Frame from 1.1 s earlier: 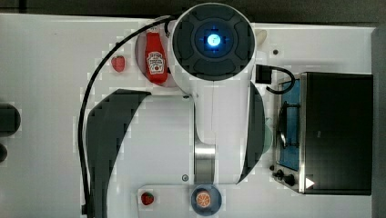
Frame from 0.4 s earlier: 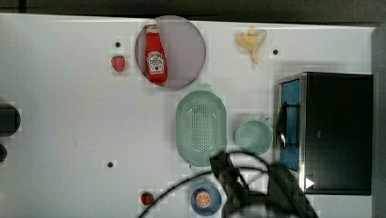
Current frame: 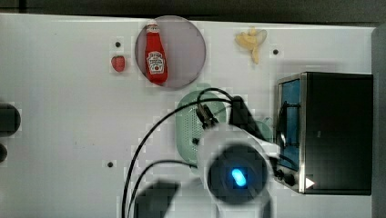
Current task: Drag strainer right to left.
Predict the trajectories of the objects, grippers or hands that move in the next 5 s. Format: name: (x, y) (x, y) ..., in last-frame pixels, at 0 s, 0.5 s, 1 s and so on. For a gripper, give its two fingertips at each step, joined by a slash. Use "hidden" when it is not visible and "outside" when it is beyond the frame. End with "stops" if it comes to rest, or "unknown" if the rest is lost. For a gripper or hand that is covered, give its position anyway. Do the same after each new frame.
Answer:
green oval strainer: (201, 129) (201, 129) (201, 129) (199, 130) (193, 131) (182, 131) (160, 132) (142, 130) (123, 129) (104, 127) (87, 129)
gripper: (224, 151)/(207, 119) (208, 153)/(198, 128) (203, 139)/(200, 115) (197, 147)/(195, 123) (178, 142)/(176, 118) (161, 140)/(161, 116) (140, 140)/(140, 116) (123, 142)/(122, 117) (101, 135)/(102, 111) (87, 135)/(89, 111) (77, 140)/(80, 116)

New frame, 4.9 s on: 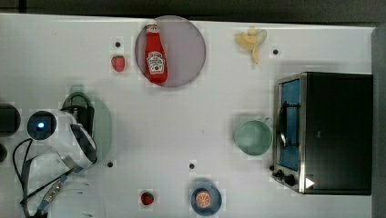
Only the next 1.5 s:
green oval strainer: (86, 129) (93, 130) stops
gripper: (80, 141)/(83, 117) (78, 148)/(79, 122) (87, 139)/(79, 110) (157, 119)/(142, 80)

